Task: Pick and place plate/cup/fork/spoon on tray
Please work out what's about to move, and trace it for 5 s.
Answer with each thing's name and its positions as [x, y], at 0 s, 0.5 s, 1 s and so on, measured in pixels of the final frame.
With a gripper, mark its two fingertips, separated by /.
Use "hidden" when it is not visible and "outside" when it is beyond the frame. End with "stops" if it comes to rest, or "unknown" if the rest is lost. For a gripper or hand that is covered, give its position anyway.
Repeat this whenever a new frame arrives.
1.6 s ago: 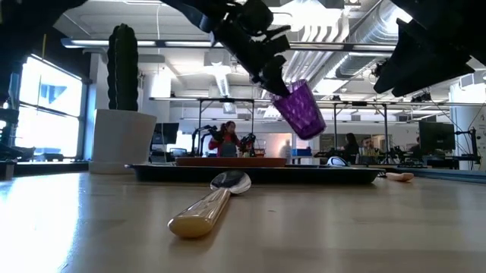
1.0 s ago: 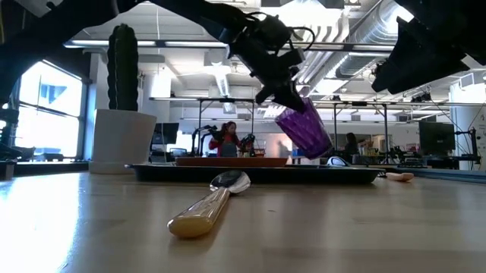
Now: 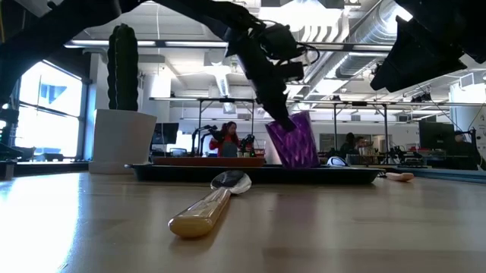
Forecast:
robot's left gripper: [289, 132]/[289, 132] [291, 131]/[292, 132] [298, 115]/[301, 116] [295, 70]/[297, 69] [280, 61]/[280, 61] [298, 114]/[298, 114] [245, 131]/[245, 131] [233, 138]/[233, 138] [217, 144]/[217, 144] [211, 151]/[211, 151] [202, 163]/[202, 163]
robot's right gripper: [375, 88]/[389, 90] [374, 88]/[388, 91] [374, 87]/[388, 90] [384, 103]/[399, 106] [380, 124]/[397, 128] [337, 129]/[354, 129] [321, 169]/[328, 168] [305, 169]/[306, 169] [302, 165]/[303, 165] [297, 168]/[298, 168] [361, 134]/[369, 135]

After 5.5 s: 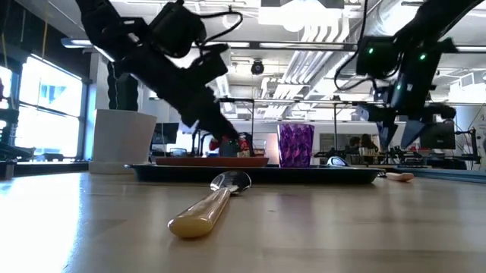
spoon with wooden handle: [209, 204] [209, 204] [209, 204] [209, 204] [209, 204] [209, 204] [209, 204] [209, 204] [225, 205] [268, 204] [345, 142]
fork with pink handle: [396, 176] [399, 177] [383, 173] [362, 168] [341, 164] hidden hidden hidden hidden hidden hidden
robot's left gripper: [239, 137]/[239, 137] [225, 91]/[225, 91] [206, 99]/[206, 99] [205, 101]/[205, 101] [205, 102]/[205, 102] [201, 108]/[201, 108] [192, 118]/[192, 118] stops
robot's right gripper: [382, 149]/[400, 149] [387, 177]/[403, 176] [388, 176]/[389, 176] [348, 139]/[351, 140] [336, 162]/[339, 164] [330, 162]/[341, 166] [299, 123]/[313, 136] [244, 168]/[263, 173] [228, 173]/[244, 178] [233, 176]/[234, 176] [301, 112]/[301, 112]

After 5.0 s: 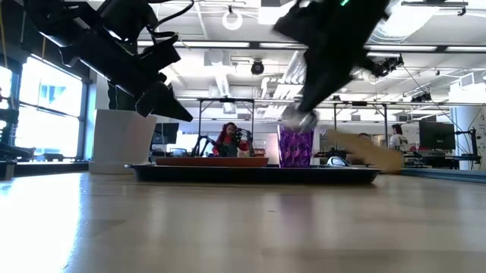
spoon with wooden handle: [345, 142] [354, 134] [340, 152] [332, 163] hidden hidden hidden hidden hidden hidden hidden
robot's left gripper: [192, 118]/[192, 118] [193, 118]/[193, 118] [194, 115]/[194, 115] [198, 110]/[198, 110] [197, 111]/[197, 111] [196, 112]/[197, 112] [210, 89]/[210, 89] outside outside [154, 20]/[154, 20] [142, 39]/[142, 39]
robot's right gripper: [301, 112]/[301, 112] [352, 94]/[352, 94] [332, 136]/[332, 136] [329, 148]/[329, 148] [324, 165]/[324, 165] [319, 162]/[327, 165] [317, 109]/[325, 115] [326, 4]/[325, 6] [353, 3]/[353, 3] [374, 18]/[374, 18] [383, 29]/[383, 29]

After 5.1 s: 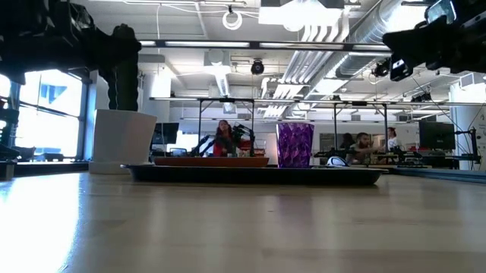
robot's left gripper: [143, 45]/[143, 45] [137, 67]/[137, 67] [133, 77]/[133, 77] [127, 70]/[127, 70] [119, 61]/[119, 61] [118, 67]/[118, 67] [119, 63]/[119, 63] stops
robot's right gripper: [384, 36]/[384, 36] [385, 46]/[385, 46] [379, 54]/[379, 54] [376, 66]/[376, 66] [374, 69]/[374, 69] [375, 70]/[375, 70] stops

